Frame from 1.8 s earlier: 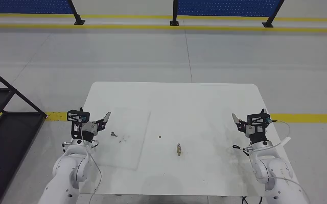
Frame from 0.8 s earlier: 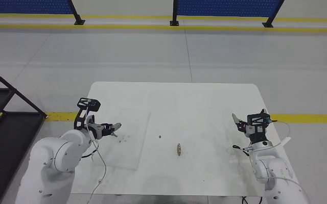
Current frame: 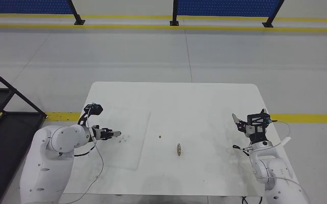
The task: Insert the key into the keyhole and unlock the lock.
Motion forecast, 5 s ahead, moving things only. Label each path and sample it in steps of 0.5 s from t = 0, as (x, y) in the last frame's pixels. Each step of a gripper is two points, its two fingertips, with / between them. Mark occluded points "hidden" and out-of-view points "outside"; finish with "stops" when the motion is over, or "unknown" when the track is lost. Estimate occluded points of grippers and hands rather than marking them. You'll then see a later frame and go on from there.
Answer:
small silver key: (114, 135) (114, 135) (114, 135) (114, 135) (113, 132) (111, 129) (108, 125) (105, 120) (103, 118) stops
robot's left gripper: (97, 132)/(122, 134) (104, 129)/(122, 132) (110, 130)/(119, 132) (112, 133)/(117, 134) (114, 134)/(115, 134) (115, 126)/(115, 126) (102, 124)/(102, 123) (103, 117)/(103, 117) stops
robot's right gripper: (230, 115)/(263, 111) (230, 115)/(263, 111) (230, 115)/(263, 111) (230, 115)/(263, 111) (230, 115)/(263, 111) (230, 115)/(263, 111) (230, 115)/(263, 111) (230, 115)/(263, 111) (220, 116)/(252, 108) (192, 130)/(221, 115) (177, 143)/(203, 125)

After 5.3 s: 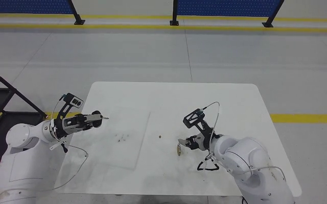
brass padlock: (179, 149) (179, 149) hidden hidden hidden hidden (172, 147) (156, 130) (153, 122) (158, 121) (161, 121)
robot's right gripper: (177, 144)/(202, 126) (169, 148)/(196, 129) (162, 154)/(188, 136) (165, 158)/(190, 139) (166, 162)/(188, 145) (174, 155)/(179, 152) (171, 151)/(172, 151) (150, 130)/(150, 130) (151, 123)/(151, 123) (153, 121)/(153, 121) (157, 122)/(157, 123)

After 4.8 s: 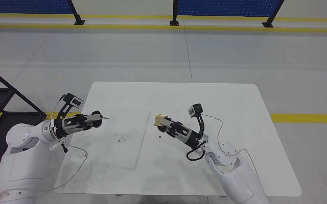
small silver key: (103, 118) (103, 118) (123, 121) (139, 121) (145, 119) (148, 119) (149, 119) (149, 120) (149, 120) (144, 119) (138, 117)
robot's left gripper: (103, 117)/(103, 117) (103, 117)/(103, 117) (127, 127)/(127, 127) (140, 122)/(140, 122) (145, 118)/(145, 118) (147, 119)/(147, 119) (149, 119)/(149, 119) (148, 120)/(148, 119) (149, 120)/(149, 120) (144, 117)/(144, 117) (138, 119)/(138, 119)

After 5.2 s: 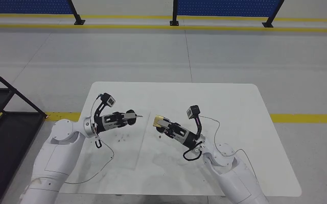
small silver key: (137, 116) (131, 114) (133, 114) (136, 116) (138, 120) (139, 128) (139, 126) (143, 129) (145, 132) (146, 133) (147, 132)
brass padlock: (160, 122) (160, 127) (160, 130) stops
robot's left gripper: (137, 116)/(137, 115) (130, 112)/(130, 112) (133, 117)/(133, 117) (138, 118)/(138, 119) (137, 119)/(137, 119) (139, 128)/(139, 128) (138, 125)/(138, 125) (142, 129)/(142, 129) (145, 133)/(145, 133) (145, 133)/(145, 133) (147, 132)/(147, 132)
robot's right gripper: (156, 123)/(156, 123) (156, 127)/(156, 127) (156, 134)/(156, 134) stops

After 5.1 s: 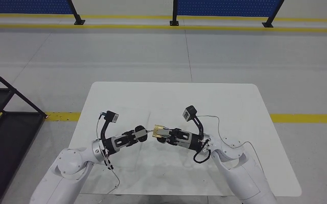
small silver key: (148, 132) (148, 132) (148, 132) (148, 133) (147, 135) (146, 137) (145, 142) (146, 145) (147, 146) (148, 143) (149, 140)
brass padlock: (160, 132) (160, 132) (160, 132) (160, 132) (161, 134) (161, 137) stops
robot's left gripper: (148, 132)/(148, 132) (146, 133)/(146, 133) (147, 133)/(147, 133) (149, 133)/(149, 133) (149, 133)/(149, 133) (147, 137)/(147, 137) (145, 143)/(145, 143) (145, 146)/(145, 146) (147, 146)/(147, 146) (148, 144)/(148, 144) (149, 141)/(149, 141)
robot's right gripper: (156, 134)/(156, 134) (156, 134)/(156, 134) (156, 134)/(156, 134) (156, 134)/(156, 134) (155, 134)/(155, 134) (156, 138)/(156, 139) (158, 144)/(158, 144) (158, 144)/(158, 144) (160, 143)/(160, 143) (158, 143)/(158, 144) (157, 142)/(157, 142)

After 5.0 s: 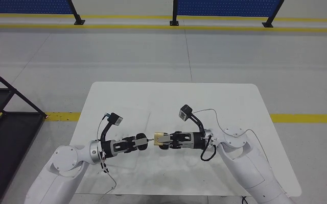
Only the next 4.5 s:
small silver key: (149, 140) (149, 141) (150, 145) (151, 146) (151, 147) (151, 148) (152, 149) stops
brass padlock: (161, 139) (161, 140) (161, 144) (161, 147) (161, 149) (161, 151) (160, 152) (160, 152) (160, 151) (163, 151)
robot's left gripper: (149, 141)/(149, 141) (150, 143)/(149, 143) (150, 146)/(150, 146) (151, 147)/(151, 147) (152, 147)/(152, 147) (151, 147)/(151, 147) (153, 149)/(153, 149) (153, 150)/(153, 150) (152, 150)/(151, 150) (145, 148)/(141, 146)
robot's right gripper: (157, 142)/(157, 142) (156, 142)/(156, 142) (157, 148)/(157, 148) (156, 151)/(156, 151) (156, 153)/(156, 153) (156, 156)/(156, 156) (156, 157)/(156, 157) (156, 156)/(156, 156) (156, 155)/(156, 156) (159, 155)/(159, 156)

